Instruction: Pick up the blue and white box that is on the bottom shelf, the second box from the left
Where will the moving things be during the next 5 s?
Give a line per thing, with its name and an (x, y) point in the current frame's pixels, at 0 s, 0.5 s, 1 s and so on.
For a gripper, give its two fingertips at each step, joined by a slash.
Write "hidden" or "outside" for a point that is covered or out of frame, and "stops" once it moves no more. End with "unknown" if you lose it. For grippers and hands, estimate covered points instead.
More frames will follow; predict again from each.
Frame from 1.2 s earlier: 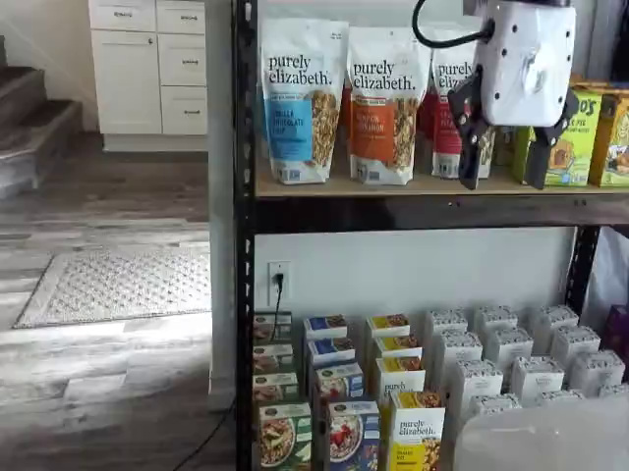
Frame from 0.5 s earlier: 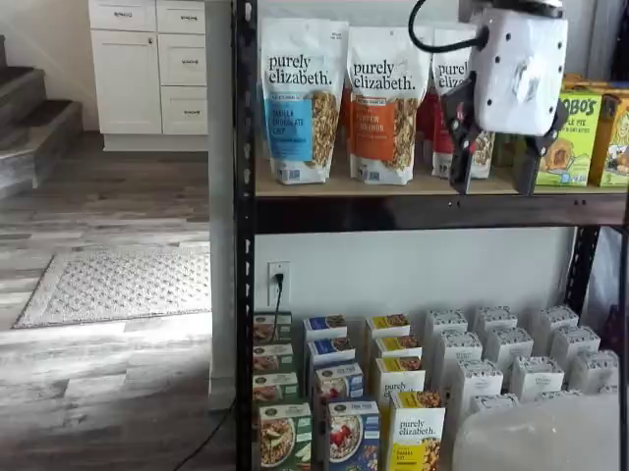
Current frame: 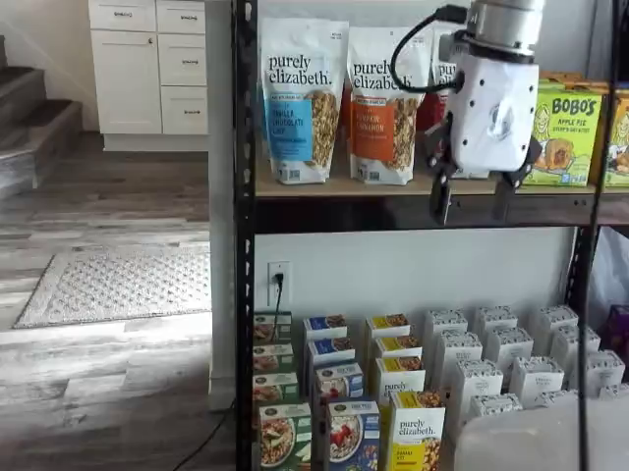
white gripper with black fingers: (440, 224)/(501, 223) (428, 258)/(488, 258) (409, 295)/(466, 296) (388, 323)/(443, 324) (377, 345)/(431, 346) (369, 363)/(422, 364) (361, 376)/(413, 376) (352, 390)/(401, 388) (349, 399)/(397, 396) (352, 404)/(398, 401) (354, 410)/(399, 405)

